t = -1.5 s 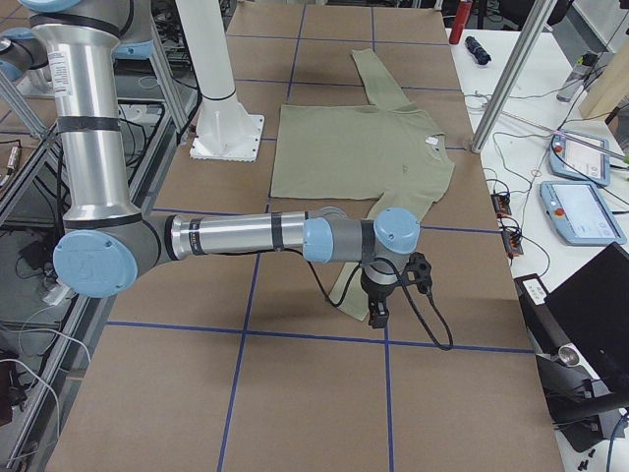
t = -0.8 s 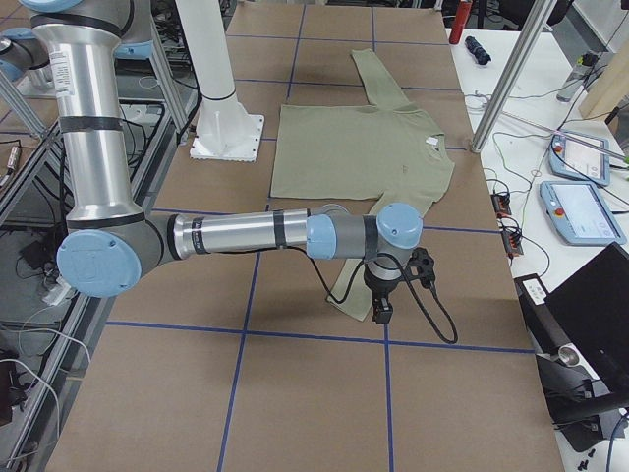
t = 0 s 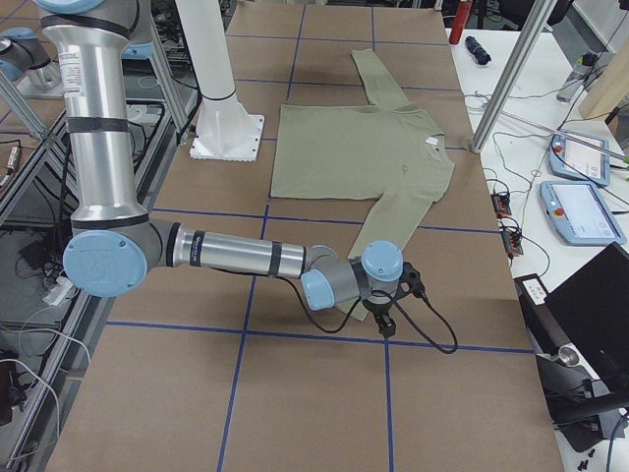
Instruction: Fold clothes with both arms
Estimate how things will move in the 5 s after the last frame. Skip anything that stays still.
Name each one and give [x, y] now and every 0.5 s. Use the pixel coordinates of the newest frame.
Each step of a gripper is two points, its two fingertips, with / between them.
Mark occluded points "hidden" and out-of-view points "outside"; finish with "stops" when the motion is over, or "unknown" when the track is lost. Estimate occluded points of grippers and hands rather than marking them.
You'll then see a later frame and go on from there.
robot's right gripper: [369, 298]/[383, 328] [362, 300]/[371, 330] [352, 294]/[360, 323] [348, 292]/[357, 320] [346, 294]/[355, 321] [345, 298]/[353, 319] [347, 303]/[351, 315] [350, 303]/[350, 304] [359, 274]/[360, 275] [390, 221]/[390, 222] [403, 162]/[404, 163]

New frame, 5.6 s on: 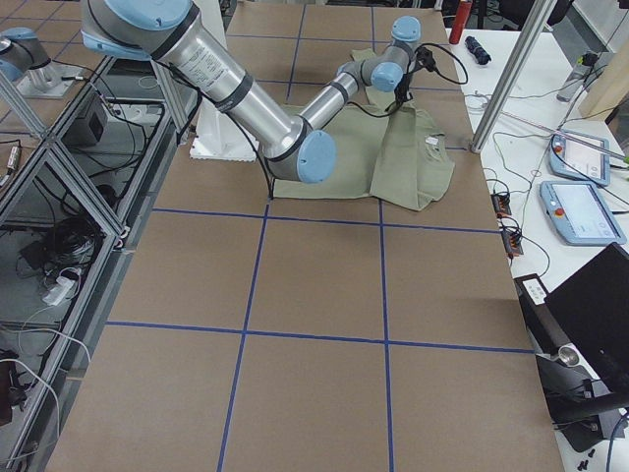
robot's left gripper: outside outside outside outside outside outside [368, 3]/[366, 11] [357, 25]/[359, 33] [358, 39]/[361, 47] [363, 44]/[366, 52] [362, 44]/[366, 53]
robot's right gripper: [398, 103]/[398, 104] [384, 92]/[384, 93] [371, 86]/[371, 87] [372, 89]/[373, 90] [362, 71]/[367, 79] [363, 72]/[371, 86] [375, 99]/[379, 115] [380, 137]/[385, 155] [375, 166]/[383, 186] stops

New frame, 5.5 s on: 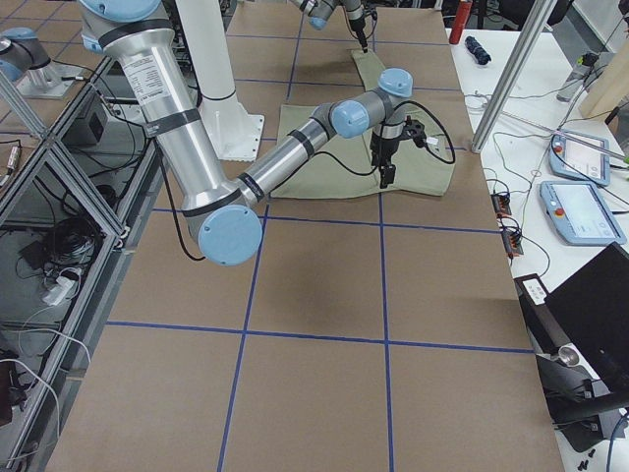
robot's left gripper: [361, 44]/[364, 53] [361, 46]/[364, 54] [361, 47]/[364, 54] [360, 48]/[363, 55] [361, 51]/[363, 54] [361, 51]/[361, 52] [364, 50]/[364, 50] [384, 55]/[385, 55] [398, 70]/[398, 70] [393, 102]/[393, 102] [368, 126]/[368, 127]
robot's right gripper: [375, 166]/[383, 187] [374, 166]/[383, 187] [375, 165]/[383, 186] [376, 165]/[384, 186] [378, 165]/[385, 186] [378, 164]/[385, 186] [374, 172]/[381, 194] [368, 187]/[374, 210] [366, 201]/[372, 225] [365, 204]/[371, 228] [362, 205]/[368, 229]

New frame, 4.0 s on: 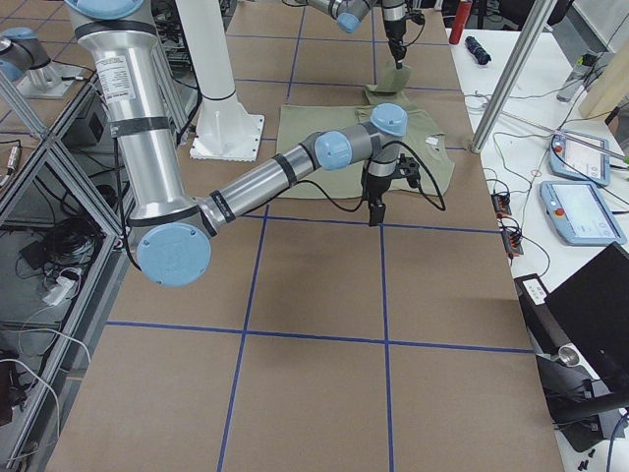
robot's left gripper: [398, 69]/[398, 69] [394, 101]/[394, 101] [369, 126]/[369, 126] [365, 136]/[365, 137] [353, 153]/[354, 154] [342, 157]/[349, 161] [351, 141]/[358, 146] [347, 110]/[349, 116] [338, 83]/[338, 89] stops
robot's right gripper: [366, 201]/[372, 225] [365, 204]/[371, 228] [362, 205]/[368, 229] [362, 205]/[367, 229] [363, 202]/[369, 226] [366, 196]/[372, 220] [362, 188]/[368, 211] [340, 170]/[341, 192] [305, 176]/[303, 196] [283, 178]/[280, 197] [277, 183]/[275, 202]

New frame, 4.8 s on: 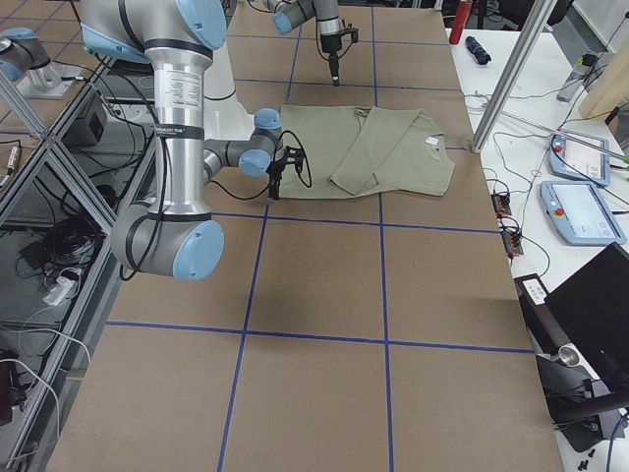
robot's left gripper: [336, 80]/[336, 87] [336, 80]/[336, 87] [336, 80]/[336, 86] [336, 79]/[336, 86] [336, 80]/[336, 86] [322, 87]/[323, 95] [290, 102]/[291, 112] [282, 105]/[283, 116] [286, 105]/[289, 115] stops
robot's right gripper: [278, 181]/[276, 200] [276, 185]/[274, 203] [276, 188]/[273, 205] [275, 194]/[274, 201] [275, 195]/[275, 196] [275, 185]/[275, 186] [276, 179]/[276, 180] stops

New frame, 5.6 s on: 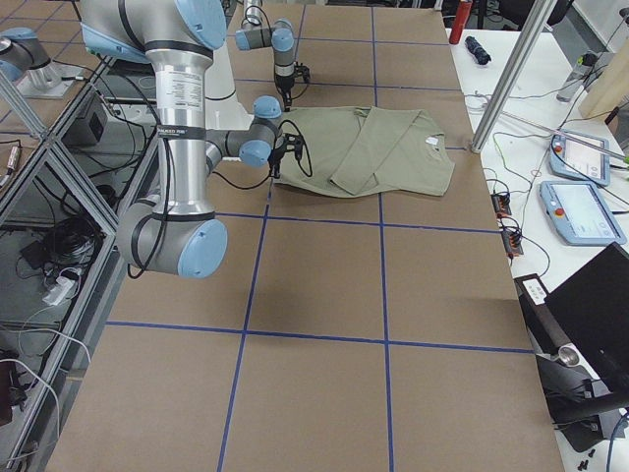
olive green long-sleeve shirt: [363, 151] [363, 151] [356, 147] [350, 144] [352, 144] [354, 144] [359, 144] [364, 143] [370, 142] stops
robot's left gripper: [286, 109]/[287, 113] [286, 109]/[286, 109] [282, 95]/[282, 95] [264, 80]/[264, 80] [269, 76]/[269, 76] [305, 67]/[305, 67] [329, 69]/[329, 69] [359, 66]/[359, 66] [374, 81]/[374, 81] [382, 88]/[382, 88] [389, 89]/[389, 89]
robot's right gripper: [277, 176]/[277, 178] [278, 176]/[278, 177] [274, 170]/[274, 171] [254, 159]/[254, 160] [263, 152]/[263, 153] [314, 150]/[313, 151] [352, 146]/[352, 148] [386, 151]/[386, 152] [397, 157]/[397, 158] [404, 163]/[403, 164] [408, 169]/[407, 170]

